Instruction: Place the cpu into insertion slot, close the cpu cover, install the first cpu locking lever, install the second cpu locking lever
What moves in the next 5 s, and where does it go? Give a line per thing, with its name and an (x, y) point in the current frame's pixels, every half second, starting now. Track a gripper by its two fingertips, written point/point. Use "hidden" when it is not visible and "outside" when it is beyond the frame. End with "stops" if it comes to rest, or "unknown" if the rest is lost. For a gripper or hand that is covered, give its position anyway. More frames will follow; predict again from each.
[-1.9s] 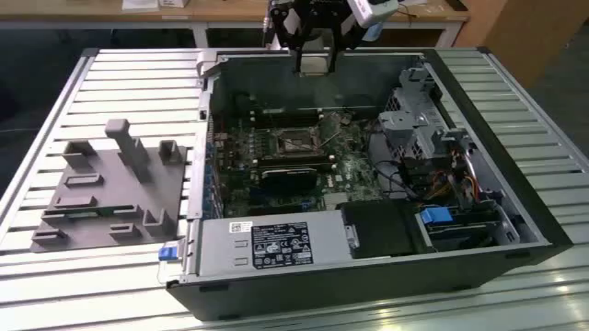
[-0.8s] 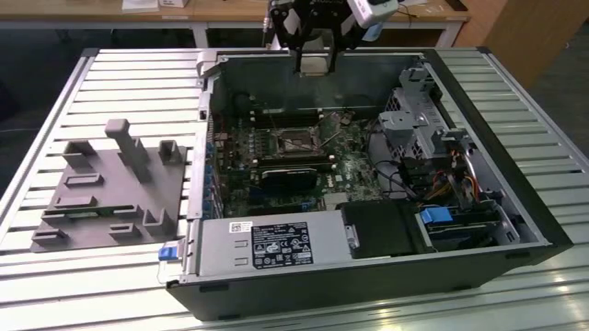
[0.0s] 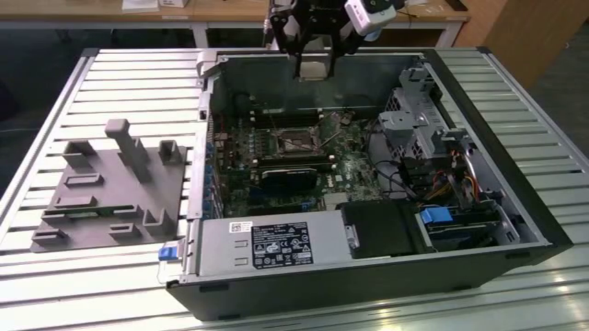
silver square CPU: (313, 71) (312, 75) (311, 79) (310, 84) (310, 88) (309, 92) (308, 96) (308, 99) (307, 101) stops
gripper: (326, 82)/(299, 82) (325, 85)/(299, 85) (324, 89)/(298, 89) (323, 93)/(298, 93) (322, 97)/(297, 97) (321, 101)/(296, 102) (320, 105)/(296, 105) (319, 108)/(294, 108) (319, 110)/(295, 109) stops

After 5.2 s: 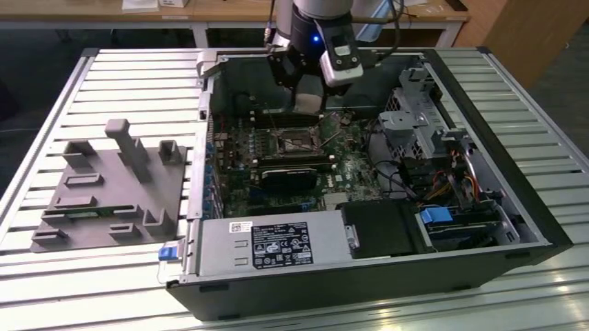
silver square CPU: (307, 105) (307, 106) (307, 107) (307, 108) (307, 109) (307, 110) (307, 111) (308, 113) (308, 114) stops
gripper: (320, 114)/(296, 110) (321, 116)/(297, 110) (321, 117)/(298, 110) (321, 119)/(299, 111) (321, 121)/(300, 111) (322, 123)/(302, 112) (321, 124)/(303, 112) (321, 126)/(304, 113) (321, 128)/(306, 114) stops

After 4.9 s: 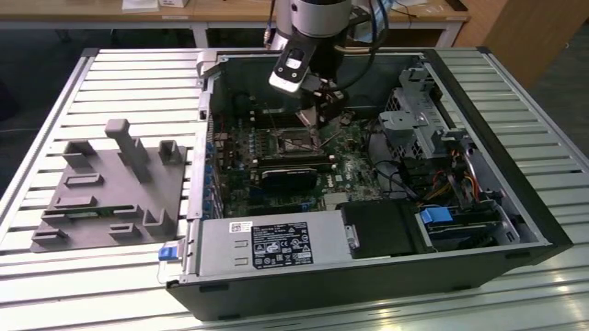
silver square CPU: (309, 117) (309, 119) (309, 120) (309, 123) (307, 125) (306, 127) (305, 128) (304, 129) stops
gripper: (320, 132)/(308, 116) (320, 134)/(309, 118) (319, 136)/(310, 119) (318, 139)/(311, 122) (315, 141)/(309, 124) (312, 143)/(307, 126) (311, 145)/(306, 128) (309, 146)/(304, 129) stops

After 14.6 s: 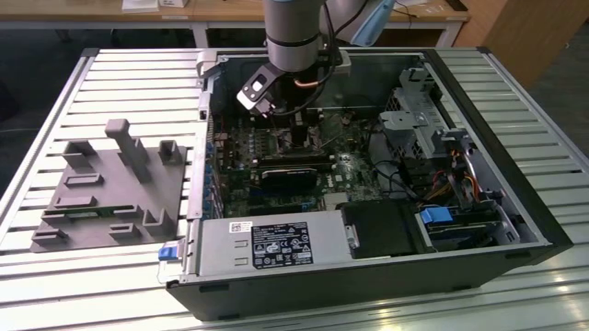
gripper: (298, 150)/(295, 131) (298, 150)/(295, 131) (298, 149)/(296, 130) (300, 149)/(297, 130) (300, 149)/(298, 130) (300, 148)/(298, 132) (300, 145)/(298, 135) (299, 140)/(299, 140) stops

